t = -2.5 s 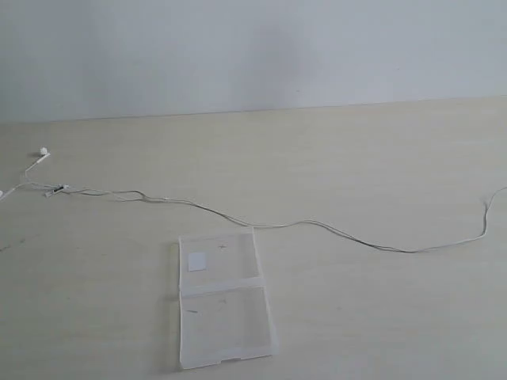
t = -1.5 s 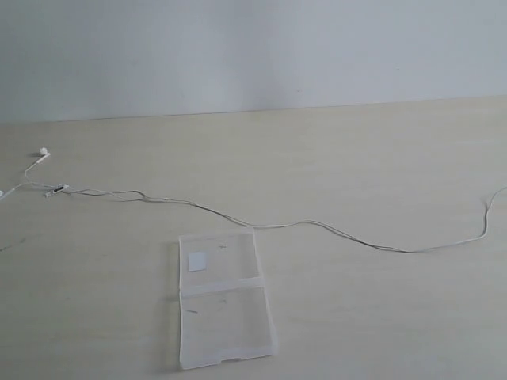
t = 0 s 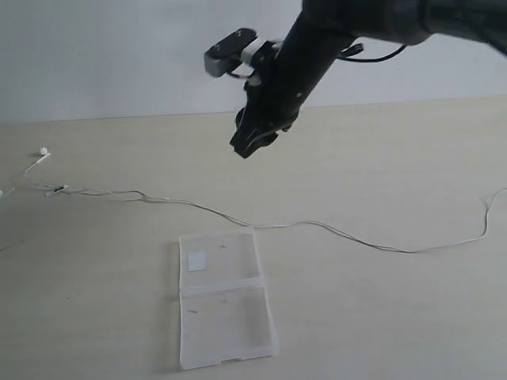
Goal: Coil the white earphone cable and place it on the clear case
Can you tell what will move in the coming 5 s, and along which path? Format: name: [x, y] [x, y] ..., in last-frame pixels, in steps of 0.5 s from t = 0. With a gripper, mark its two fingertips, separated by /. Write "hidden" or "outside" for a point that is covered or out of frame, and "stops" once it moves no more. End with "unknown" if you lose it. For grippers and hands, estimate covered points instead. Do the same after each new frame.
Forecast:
white earphone cable: [226, 215] [226, 215] [226, 215] [226, 215] [226, 215] [226, 215] [224, 212] [218, 203] [218, 197] [222, 192] [219, 163]
robot's right gripper: [238, 155]/[251, 140] [239, 203]/[252, 186] [226, 203]/[242, 188] [248, 211]/[262, 194] [277, 205]/[284, 186] [270, 236]/[272, 219] [271, 246]/[274, 229] [269, 237]/[272, 220] [273, 227]/[273, 225] [271, 200]/[271, 199] [238, 110]/[238, 110]

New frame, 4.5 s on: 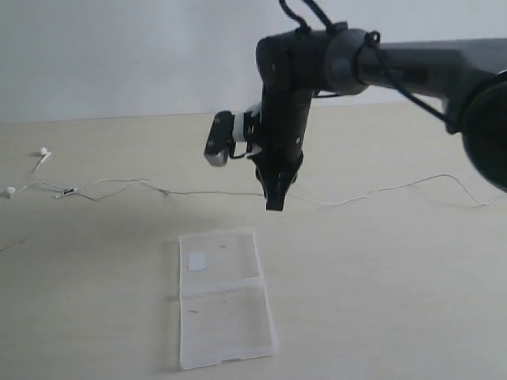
white earphone cable: [222, 192] [219, 163] [233, 166] [247, 170] [242, 140] [258, 131] [257, 128] [290, 112] [272, 128] [271, 130] [281, 124]
robot's left gripper: outside outside outside outside outside outside [16, 112]/[16, 113] [179, 100]/[204, 109] [247, 57]/[286, 70] [285, 83]/[309, 92] [302, 68]/[306, 69]
robot's right gripper: [271, 200]/[271, 199] [238, 110]/[238, 110] outside outside outside stops

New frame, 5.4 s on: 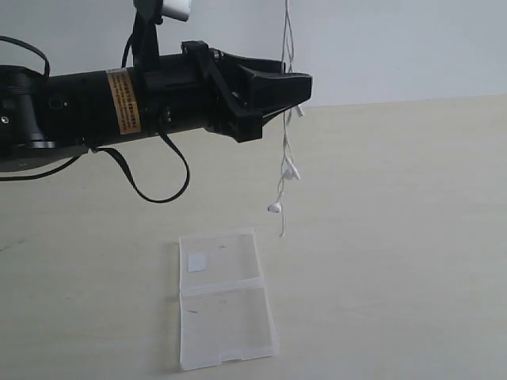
white earphone cable: [288, 119] [279, 115] [271, 112] [253, 107] [262, 115] [230, 102] [212, 97] [211, 95] [192, 95] [223, 92] [226, 94]
robot's left gripper: [295, 70]/[322, 84] [309, 53]/[312, 54] [296, 72]/[299, 73] outside outside outside outside outside outside outside outside
robot's right gripper: outside outside outside outside [398, 193]/[399, 193] [336, 224]/[391, 216] [227, 164]/[281, 118] [184, 126]/[244, 90] [181, 112]/[245, 77] [154, 91]/[219, 56] [139, 86]/[203, 56]

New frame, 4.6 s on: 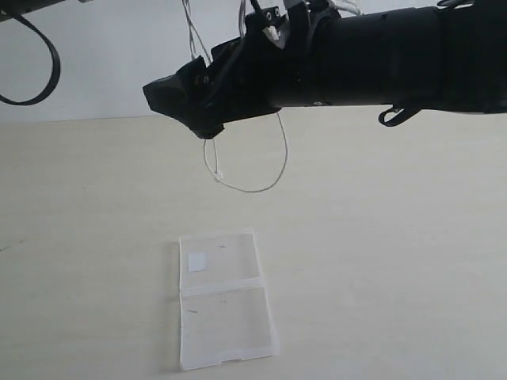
white earphone cable: [230, 91] [225, 94] [213, 101] [220, 102] [228, 99] [257, 94] [281, 83] [293, 47] [265, 87] [308, 123] [334, 173]
robot's left gripper: outside outside outside outside outside outside [175, 22]/[177, 22] [223, 56]/[224, 56] [203, 85]/[228, 91] [176, 82]/[212, 91] [124, 130]/[125, 130]
robot's right gripper: [147, 96]/[211, 61] [143, 82]/[200, 59] [153, 73]/[191, 64] [163, 60]/[178, 58] [192, 71]/[195, 71] [231, 61]/[233, 59] [261, 40]/[263, 38] outside [236, 55]/[238, 53] [287, 59]/[289, 58] [299, 143]/[301, 142]

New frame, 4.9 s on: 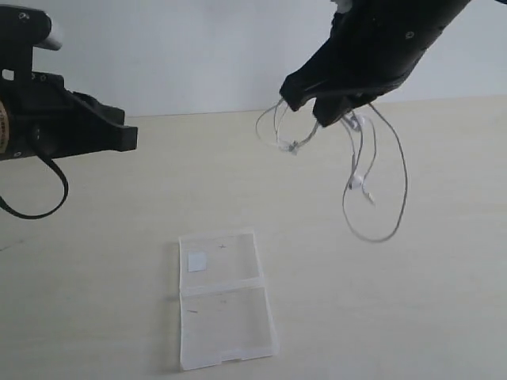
white earphone cable: [349, 154] [274, 248] [224, 269] [189, 230] [188, 230] [216, 281] [220, 293] [224, 305] [218, 289] [215, 287] [212, 286]
robot's left gripper: [131, 121]/[135, 122] [107, 209]/[108, 209] [108, 259]/[108, 259] [108, 259]/[109, 259] [104, 261]/[105, 261] [103, 262]/[104, 262] [109, 259]/[110, 259] [108, 259]/[109, 259] [108, 259]/[109, 259] [99, 263]/[100, 263] [79, 259]/[80, 259]
robot's right gripper: [315, 120]/[317, 119] [239, 221]/[242, 220] [205, 246]/[207, 245] [171, 202]/[174, 202] [170, 206]/[173, 205] [198, 258]/[201, 258] [219, 285]/[222, 285] [198, 292]/[234, 287] [175, 257]/[217, 255] [168, 225]/[212, 224] [251, 217]/[252, 217]

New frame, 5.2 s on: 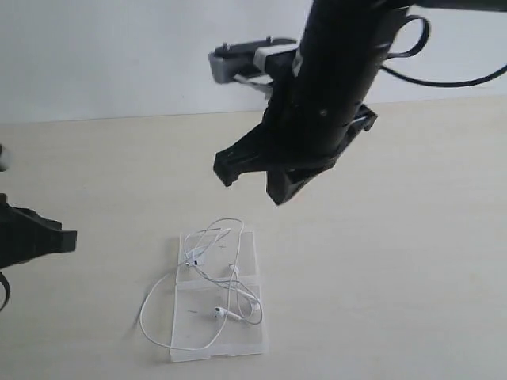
robot's left gripper: [68, 233]/[69, 233] [31, 220]/[32, 220] [32, 220]/[32, 220] [32, 219]/[33, 219] [32, 219]/[33, 219] [32, 219]/[33, 219] [32, 219]/[33, 219] [32, 219]/[33, 219] [31, 215]/[31, 215] outside outside
robot's right gripper: [272, 198]/[272, 198] [318, 111]/[319, 111] [332, 79]/[332, 79] outside outside outside outside stops

